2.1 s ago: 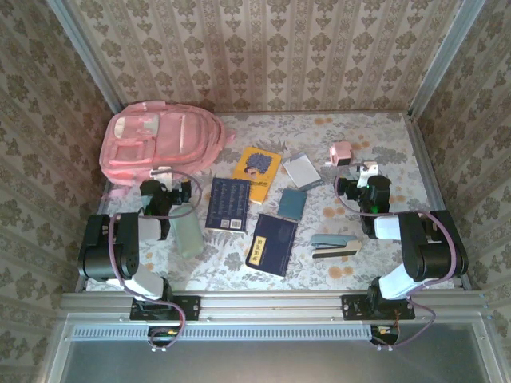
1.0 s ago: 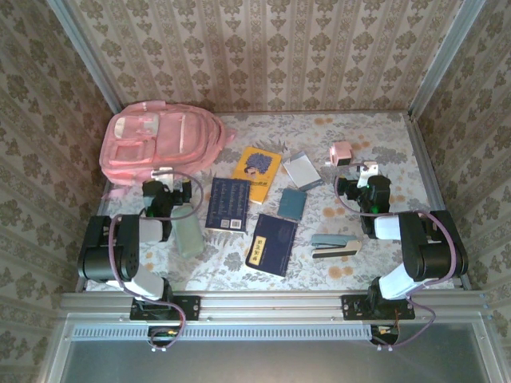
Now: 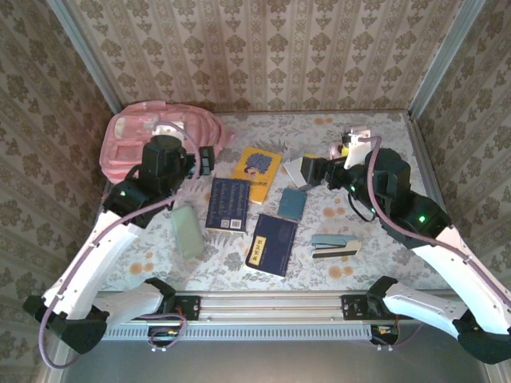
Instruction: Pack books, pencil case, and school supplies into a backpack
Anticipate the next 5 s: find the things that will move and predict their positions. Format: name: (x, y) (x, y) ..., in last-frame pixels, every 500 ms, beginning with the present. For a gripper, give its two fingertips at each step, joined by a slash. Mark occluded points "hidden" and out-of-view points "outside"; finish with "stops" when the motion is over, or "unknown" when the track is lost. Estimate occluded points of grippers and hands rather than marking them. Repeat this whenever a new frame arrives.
pink backpack: (162, 143) (162, 143) (162, 143) (162, 143) (163, 143) (167, 144) (196, 141) (233, 141) (243, 161) (253, 163) (254, 162)
navy book with QR codes: (228, 205) (228, 205) (228, 205) (228, 205) (228, 205) (228, 205) (230, 205) (232, 208) (235, 217) stops
robot's left gripper: (152, 149)/(189, 147) (150, 180)/(181, 173) (154, 166)/(183, 159) (163, 140)/(183, 131) (172, 137)/(189, 129) (185, 139)/(185, 138) (185, 113)/(185, 113) (212, 112)/(212, 112) (251, 134)/(251, 134) (258, 132)/(258, 132) (260, 129)/(260, 129)
robot's right gripper: (306, 153)/(339, 146) (290, 202)/(319, 199) (288, 210)/(314, 208) (287, 207)/(310, 204) (286, 211)/(308, 209) (284, 211)/(303, 208) (289, 207)/(309, 205) (291, 208)/(310, 204) (286, 221)/(294, 218) (256, 213)/(261, 209) (252, 209)/(258, 204)

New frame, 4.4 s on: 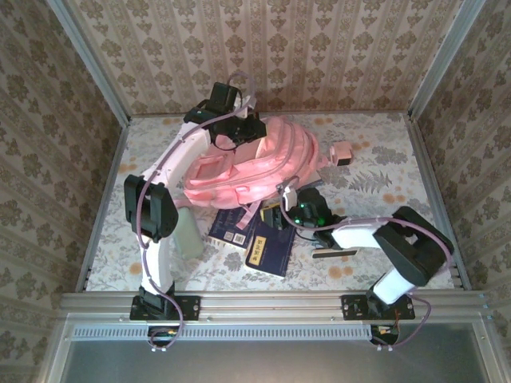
robot's left gripper: (258, 133)/(258, 132) (260, 129)/(260, 129) (260, 128)/(261, 128) (242, 145)/(257, 139) (194, 202)/(210, 189) (196, 200)/(206, 188) (201, 194)/(201, 194) (197, 190)/(197, 190) stops
robot's right gripper: (261, 210)/(266, 208) (251, 210)/(257, 205) (244, 203)/(253, 197) (247, 199)/(248, 198) (247, 203)/(248, 202) (247, 204)/(248, 203) (252, 204)/(253, 204) (248, 211)/(258, 204) (263, 202)/(267, 200) (261, 215)/(268, 207) (256, 210)/(265, 201)

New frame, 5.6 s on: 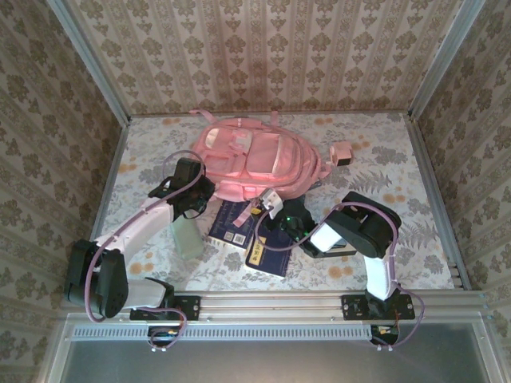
pink backpack: (256, 160) (255, 160) (255, 160) (255, 159) (251, 159) (245, 158) (240, 156) (239, 162) (237, 166) stops
robot's left gripper: (198, 188)/(198, 188) (197, 188)/(197, 188) (197, 188)/(197, 188) (196, 187)/(196, 187) (191, 188)/(191, 188) (178, 189)/(178, 188) (178, 177)/(178, 177) (162, 169)/(177, 154) (187, 191)/(205, 181) (197, 200)/(213, 190) (204, 218)/(212, 205)
robot's right gripper: (253, 206)/(261, 198) (251, 204)/(258, 197) (251, 203)/(256, 198) (254, 201)/(254, 201) (262, 202)/(263, 201) (288, 197)/(289, 196) (293, 191)/(293, 191) (255, 208)/(255, 208) (242, 216)/(242, 216) stops

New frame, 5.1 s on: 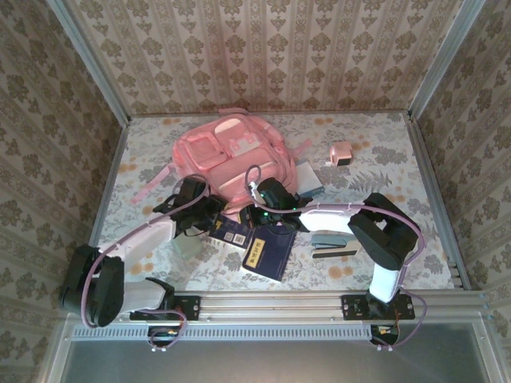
robot's left gripper: (209, 217)/(216, 204) (218, 207)/(218, 207) (209, 204)/(209, 203) (202, 201)/(202, 201) (189, 171)/(203, 163) (241, 169)/(256, 170) (250, 175)/(262, 177) (234, 154)/(250, 157) (244, 170)/(248, 171) (231, 162)/(239, 164) (243, 194)/(255, 202)
robot's right gripper: (239, 216)/(239, 216) (241, 217)/(242, 217) (257, 214)/(257, 214) (282, 198)/(282, 198) (278, 194)/(278, 194) stops

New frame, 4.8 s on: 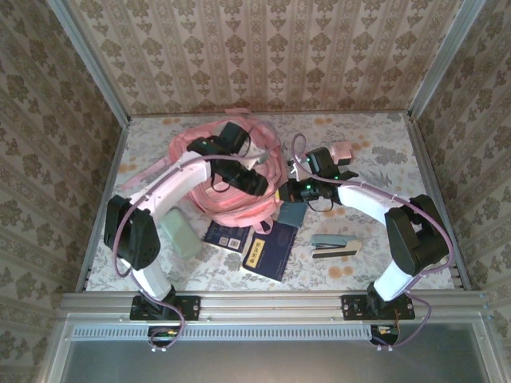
pink backpack: (228, 169) (227, 169) (227, 170) (227, 171) (227, 171) (227, 172) (226, 172) (223, 172) (211, 166) (206, 156) (218, 159)
navy book with QR codes: (229, 224) (229, 224) (228, 226) (228, 227) (228, 229) (228, 230) (228, 230) (228, 230) (229, 233) stops
robot's left gripper: (242, 181)/(253, 188) (246, 190)/(257, 198) (251, 196)/(252, 196) (246, 191)/(246, 191) (245, 194)/(245, 194) (244, 196)/(244, 196) (243, 195)/(243, 196) (239, 194)/(239, 194) (222, 194)/(223, 194) (215, 158)/(215, 158) (250, 160)/(254, 161)
robot's right gripper: (277, 194)/(277, 194) (275, 193)/(275, 193) (275, 194)/(275, 194) (280, 182)/(280, 182) (288, 173)/(288, 173) (287, 160)/(288, 160) (285, 153)/(287, 154) (281, 146)/(282, 146) (287, 130)/(293, 134) (297, 126)/(304, 129) (299, 170)/(309, 172)

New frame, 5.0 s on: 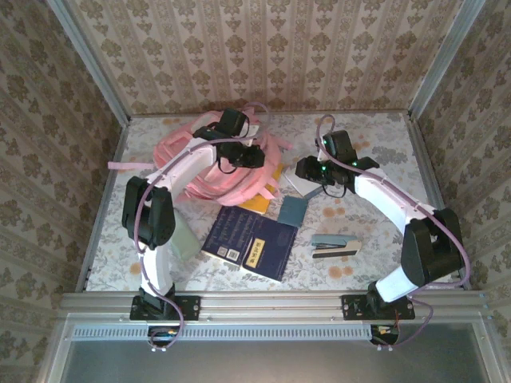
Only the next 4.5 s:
mint green pencil case: (180, 234) (180, 234) (180, 234) (180, 234) (180, 232) (181, 222) (193, 221) (205, 219) (238, 203) (277, 184)
robot's left gripper: (248, 160)/(252, 161) (229, 158)/(243, 160) (151, 206)/(181, 196) (146, 243)/(171, 227) (159, 236)/(175, 221) (153, 226)/(166, 208) (180, 225)/(190, 205) (189, 221)/(198, 201) (189, 221)/(200, 198) (182, 182)/(207, 166)
robot's right gripper: (299, 169)/(308, 171) (302, 185)/(312, 188) (284, 210)/(301, 209) (291, 216)/(309, 215) (287, 219)/(304, 218) (276, 219)/(292, 219) (236, 212)/(251, 213) (214, 228)/(228, 228) (215, 225)/(221, 225) (274, 195)/(282, 198)

